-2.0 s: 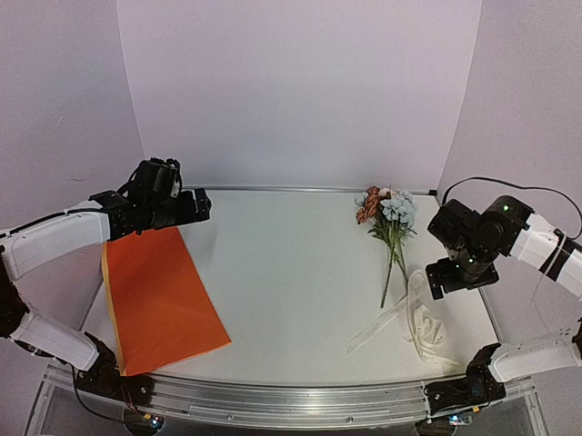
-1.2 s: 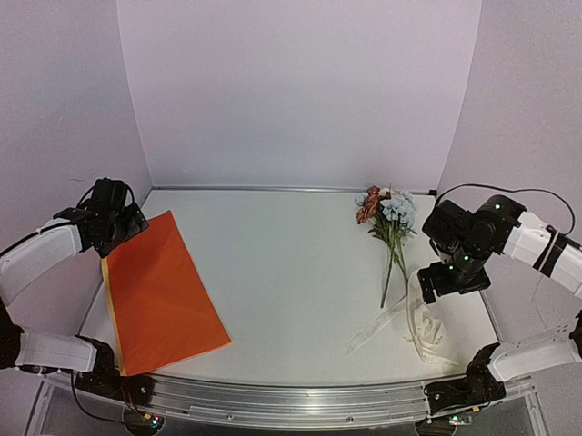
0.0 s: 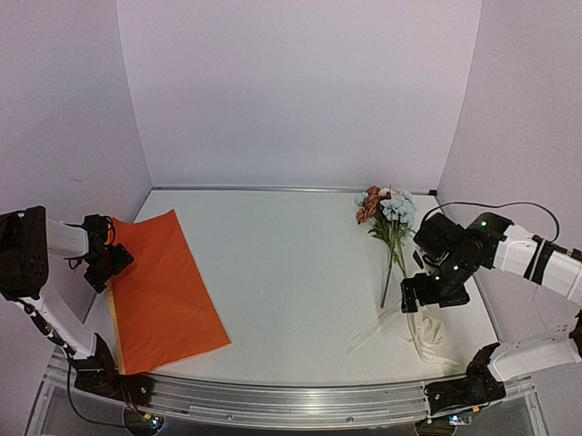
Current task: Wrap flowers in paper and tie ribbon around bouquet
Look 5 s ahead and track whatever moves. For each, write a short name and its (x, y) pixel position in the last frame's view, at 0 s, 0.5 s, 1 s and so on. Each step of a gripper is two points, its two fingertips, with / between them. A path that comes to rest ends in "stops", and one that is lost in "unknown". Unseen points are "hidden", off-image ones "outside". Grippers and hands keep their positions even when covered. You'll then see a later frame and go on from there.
orange and yellow wrapping paper: (160, 295) (191, 288) (231, 291) (231, 291) (231, 291) (232, 289) (234, 287) (230, 285) (228, 284) (222, 278) (208, 279)
left gripper: (100, 292)/(133, 260) (133, 274)/(165, 248) (165, 279)/(198, 257) (171, 305)/(201, 287) (176, 316)/(202, 301) (183, 310)/(201, 299) (193, 300)/(200, 295) (193, 285)/(197, 282) (177, 312)/(197, 303) (191, 272)/(196, 268) (223, 241)/(226, 237)
right gripper: (406, 312)/(443, 306) (403, 311)/(439, 306) (382, 310)/(418, 308) (332, 314)/(359, 315) (300, 319)/(316, 322) (289, 323)/(300, 326) (282, 324)/(291, 327) (276, 322)/(284, 325) (276, 322)/(283, 324) (265, 319)/(272, 322) (265, 315)/(287, 323)

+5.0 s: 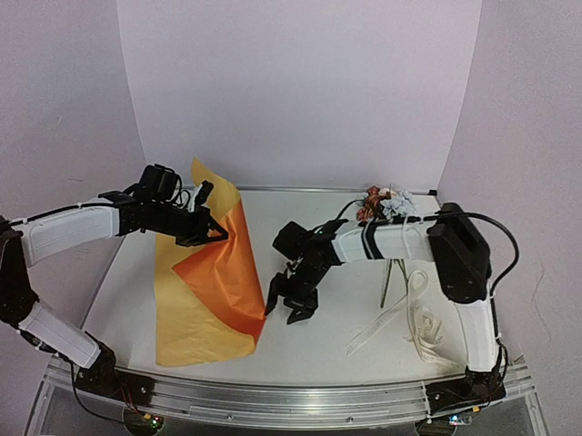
orange and yellow wrapping paper: (207, 279) (273, 313) (307, 304) (312, 307) (314, 309) (314, 311) stops
left gripper: (226, 239)/(228, 235) (288, 270)/(290, 267) (300, 271)/(303, 267) (303, 276)/(306, 273) (305, 281)/(307, 278) (305, 285)/(308, 281) (305, 286)/(308, 282) (306, 287)/(309, 283) (305, 288)/(309, 283) (269, 278)/(275, 273) (279, 288)/(286, 284)
right gripper: (266, 314)/(288, 323) (319, 268)/(350, 286) (311, 224)/(343, 242) (307, 237)/(338, 257) (303, 240)/(333, 260) (303, 241)/(328, 258) (306, 252)/(324, 265) (310, 263)/(320, 272) (320, 266)/(324, 270) (342, 270)/(346, 273) (353, 279)/(357, 282)

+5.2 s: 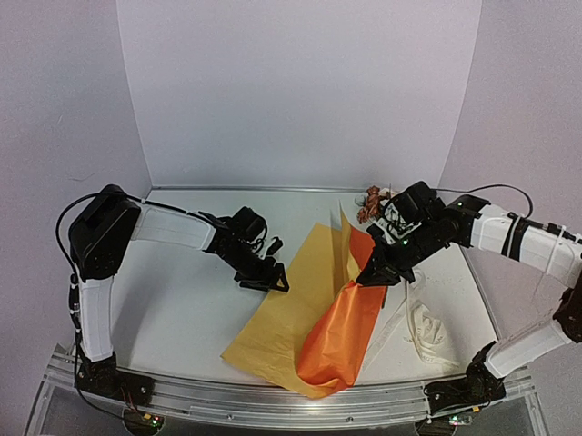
orange and yellow wrapping paper: (312, 312) (312, 311) (290, 295) (263, 274) (265, 276) (266, 277) (267, 279) stops
left gripper: (283, 291)/(289, 288) (277, 295)/(281, 292) (241, 278)/(246, 275) (199, 255)/(205, 251) (201, 246)/(206, 242) (203, 238)/(207, 234) (225, 241)/(230, 237) (290, 265)/(294, 260) (293, 283)/(298, 279) (282, 300)/(287, 296) (277, 300)/(282, 297)
right gripper: (356, 282)/(360, 285) (360, 282)/(363, 286) (363, 288)/(366, 293) (365, 296)/(367, 301) (363, 301)/(378, 304) (362, 306)/(388, 308) (365, 299)/(398, 301) (375, 269)/(408, 273) (388, 279)/(419, 284) (401, 298)/(431, 305) (413, 291)/(443, 299)

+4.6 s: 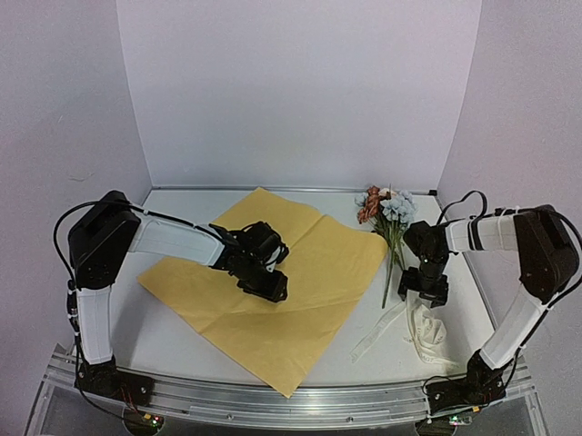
blue flower stem: (394, 233) (396, 233) (397, 233) (397, 233) (398, 233) (399, 238) (400, 243) (401, 245) (401, 247) (402, 243) (404, 228)
pale pink flower stem: (392, 228) (394, 229) (396, 230) (397, 230) (397, 230) (398, 236) (398, 240) (398, 241) (397, 242) (395, 241) (393, 232)
cream ribbon: (417, 329) (424, 331) (431, 332) stops
left gripper: (281, 301)/(286, 297) (276, 300)/(281, 297) (270, 299)/(275, 296) (269, 278)/(274, 274) (255, 259)/(259, 254) (256, 257)/(260, 253) (256, 256)/(260, 252) (256, 257)/(260, 253) (246, 257)/(250, 254) (196, 260)/(208, 252) (137, 281)/(165, 256)
right gripper: (402, 299)/(432, 306) (416, 289)/(446, 297) (430, 279)/(459, 288) (400, 249)/(430, 259) (387, 252)/(415, 261) (391, 266)/(411, 273) (395, 278)/(408, 283) (396, 285)/(406, 288) (398, 291)/(404, 293) (400, 288)/(404, 289) (401, 269)/(404, 269)

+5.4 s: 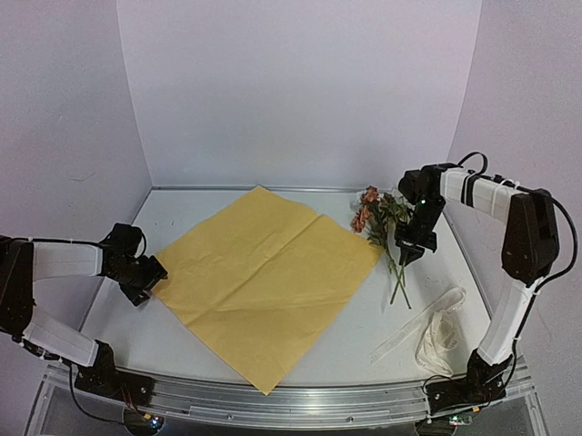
orange and yellow wrapping paper: (259, 281) (268, 278) (278, 275) (280, 274) (280, 274) (279, 276) (278, 277) (276, 279) (270, 283) (265, 280) (266, 279)
blue flower stem: (406, 226) (385, 214) (365, 201) (324, 204) (300, 220) (297, 225) (299, 227) (301, 228) (296, 225) (282, 209) (269, 196)
rust-red flower stem: (379, 233) (358, 220) (337, 206) (302, 202) (289, 210) (289, 214) (292, 216) (294, 217) (291, 222) (286, 225) (286, 225)
pale pink flower stem: (393, 231) (370, 228) (348, 224) (341, 243) (341, 247) (342, 249) (342, 252) (343, 255) (344, 259) (350, 264) (352, 266)
left gripper: (143, 303)/(167, 276) (156, 297)/(173, 280) (170, 291)/(178, 283) (175, 289)/(180, 284) (170, 293)/(181, 285) (204, 280)/(214, 273) (252, 261)/(260, 256) (296, 244)/(302, 240) (290, 243)/(297, 239) (277, 227)/(283, 223) (265, 215)/(272, 210)
right gripper: (400, 264)/(404, 265) (378, 255)/(382, 256) (356, 245)/(360, 248) (315, 245)/(319, 248) (305, 254)/(319, 257) (315, 258)/(330, 261) (328, 260)/(337, 262) (340, 262)/(345, 264) (342, 268)/(346, 270) (348, 276)/(353, 278) (351, 280)/(356, 281)

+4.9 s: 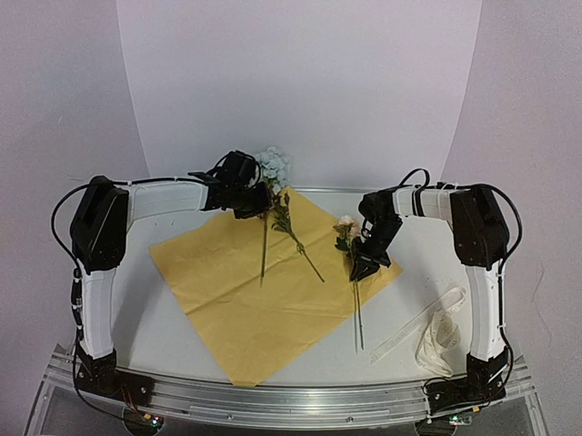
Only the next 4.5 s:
blue flower stem: (269, 194) (267, 202) (265, 210) (264, 213) (269, 214) (277, 215) stops
rust-red flower stem: (286, 224) (286, 225) (286, 226) (286, 226) (291, 226) (299, 225) (298, 225) (297, 225) stops
pale pink flower stem: (352, 266) (352, 266) (353, 266) (353, 266) (353, 266) (351, 259) (348, 240) (345, 222) (311, 204) (303, 210)
left gripper: (265, 213)/(270, 208) (268, 220)/(281, 216) (271, 228)/(293, 225) (293, 237)/(313, 236) (290, 250)/(300, 251) (278, 249)/(283, 249) (258, 241)/(264, 239) (239, 233)/(244, 230) (242, 265)/(246, 262) (243, 270)/(247, 267)
right gripper: (351, 280)/(356, 281) (352, 279)/(356, 280) (352, 278)/(357, 279) (352, 278)/(357, 279) (352, 278)/(357, 279) (351, 270)/(356, 271) (347, 251)/(351, 252) (342, 231)/(347, 233) (307, 216)/(311, 219) (298, 221)/(301, 224)

